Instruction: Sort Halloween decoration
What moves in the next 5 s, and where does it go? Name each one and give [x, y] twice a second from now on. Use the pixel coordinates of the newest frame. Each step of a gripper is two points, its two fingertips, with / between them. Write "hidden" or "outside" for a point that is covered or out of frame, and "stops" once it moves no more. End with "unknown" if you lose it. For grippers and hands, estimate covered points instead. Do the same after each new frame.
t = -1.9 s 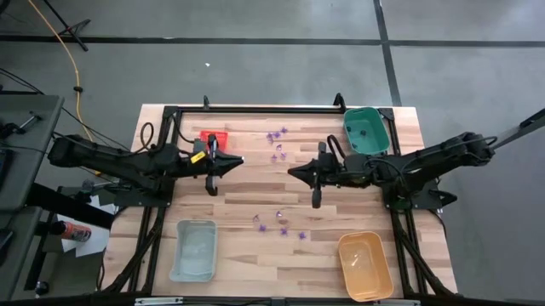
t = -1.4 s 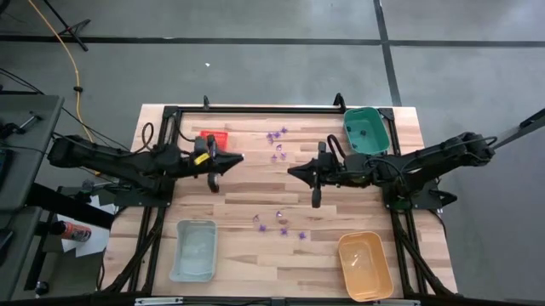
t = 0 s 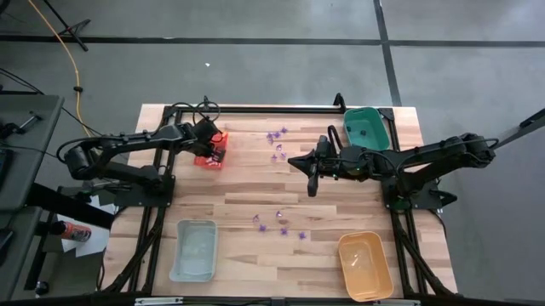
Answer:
robot's left gripper: [212, 151]/[212, 151] [210, 151]/[213, 152] [222, 135]/[227, 137] [241, 144]/[241, 144] [253, 164]/[253, 164] [252, 162]/[252, 162] [252, 160]/[252, 160] stops
robot's right gripper: [288, 160]/[288, 160] [289, 161]/[289, 161] [288, 161]/[288, 161] [287, 157]/[287, 157] [292, 160]/[292, 160] [292, 166]/[292, 166] [292, 166]/[292, 166] [282, 187]/[282, 187] [282, 214]/[280, 209] [280, 217]/[276, 210] [278, 216]/[275, 210]

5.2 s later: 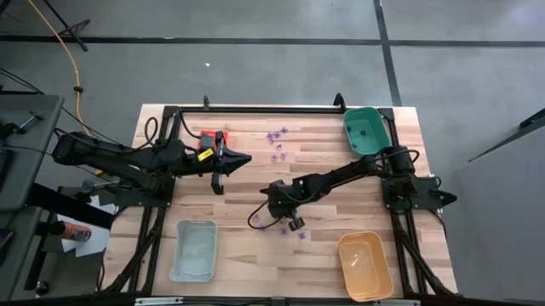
purple spider ring: hidden hidden hidden [290, 186] [290, 185] [287, 186] [265, 204] [222, 234] [199, 244] [201, 245] [207, 242]
robot's left gripper: [251, 158]/[251, 158] [239, 145]/[239, 145] [231, 144]/[231, 144] [235, 147]/[235, 147] [235, 147]/[235, 147] [234, 146]/[234, 146] [231, 141]/[231, 141] stops
robot's right gripper: [277, 214]/[275, 212] [278, 211]/[278, 210] [302, 201]/[302, 201] [293, 186]/[293, 186] [292, 184]/[292, 184] [292, 185]/[292, 185] [270, 199]/[270, 199] [218, 234]/[218, 234] [197, 244]/[197, 244] [197, 247]/[197, 240] [225, 228]/[223, 216]

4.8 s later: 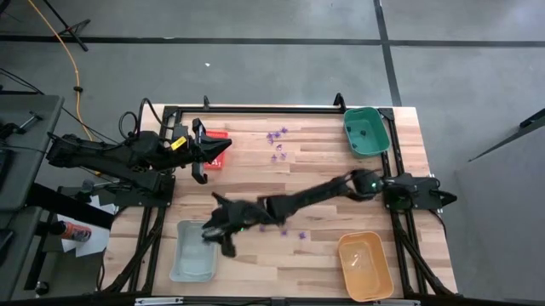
robot's left gripper: [231, 141]/[231, 141] [231, 141]/[231, 141] [232, 142]/[232, 142] [237, 156]/[237, 156] [248, 173]/[248, 173] [249, 165]/[249, 165] [249, 163]/[249, 163] [249, 161]/[249, 162] [254, 191]/[256, 197] [254, 207]/[258, 213] [257, 210]/[260, 218]
robot's right gripper: [203, 241]/[202, 230] [272, 215]/[269, 203] [307, 194]/[308, 185] [308, 163]/[310, 159] [308, 152]/[308, 152] [305, 156]/[305, 156] [303, 165]/[303, 165] [302, 170]/[302, 170] [302, 161]/[302, 161] stops

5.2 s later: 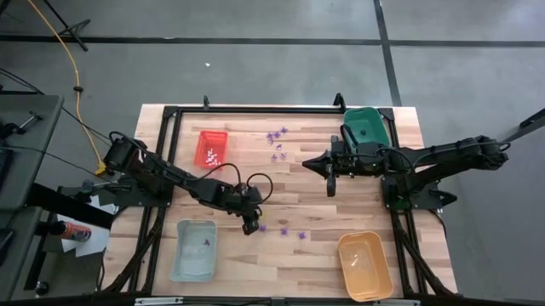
purple spider ring: hidden hidden hidden hidden [263, 198] [247, 163] [235, 154] [225, 182] [196, 237] [197, 244] [198, 251]
robot's left gripper: [258, 209]/[261, 217] [257, 211]/[260, 219] [256, 213]/[258, 220] [258, 216]/[258, 217] [260, 203]/[260, 203] [245, 159]/[245, 159] [233, 150]/[233, 150] [224, 186]/[224, 186] [190, 240]/[190, 240] [198, 244]/[198, 244] [199, 239]/[199, 245]

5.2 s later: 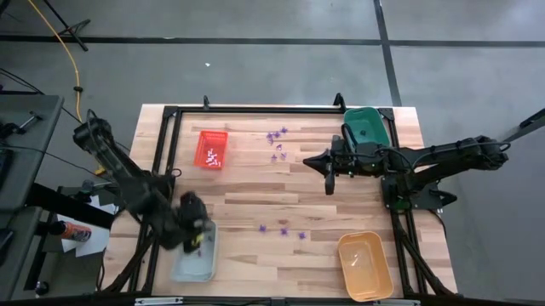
purple spider ring: [283, 156] [283, 156] [283, 156] [283, 156] [283, 156] hidden hidden hidden hidden hidden [303, 149]
robot's left gripper: [211, 220]/[212, 228] [242, 155]/[242, 156] [254, 164]/[254, 164] [256, 162]/[256, 162] [250, 155]/[250, 155] [235, 146]/[235, 146] stops
robot's right gripper: [303, 161]/[303, 161] [303, 155]/[303, 155] [302, 157]/[302, 157] [301, 153]/[301, 153] [284, 150]/[284, 150] [277, 154]/[281, 150] [279, 158]/[284, 154] [282, 156]/[286, 153] [285, 155]/[285, 155] [292, 158]/[292, 158] [305, 154]/[305, 154]

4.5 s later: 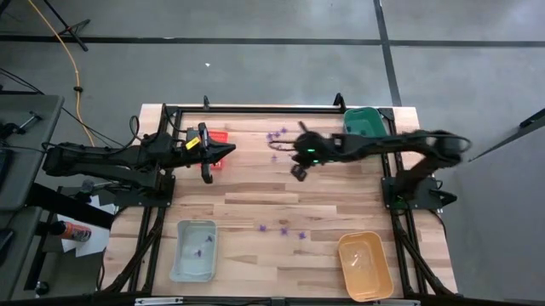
purple spider ring: hidden [303, 149] [302, 147] [301, 149] [272, 174] [230, 204] [212, 220] [208, 231] stops
robot's right gripper: [292, 158]/[292, 158] [305, 154]/[305, 154] [303, 149]/[303, 149] [303, 149]/[303, 149] [275, 176]/[275, 176] [229, 207]/[229, 207] [207, 230]/[207, 230] [208, 237]/[207, 233] [221, 215]/[218, 206] [288, 202]/[287, 199] [295, 161]/[295, 158]

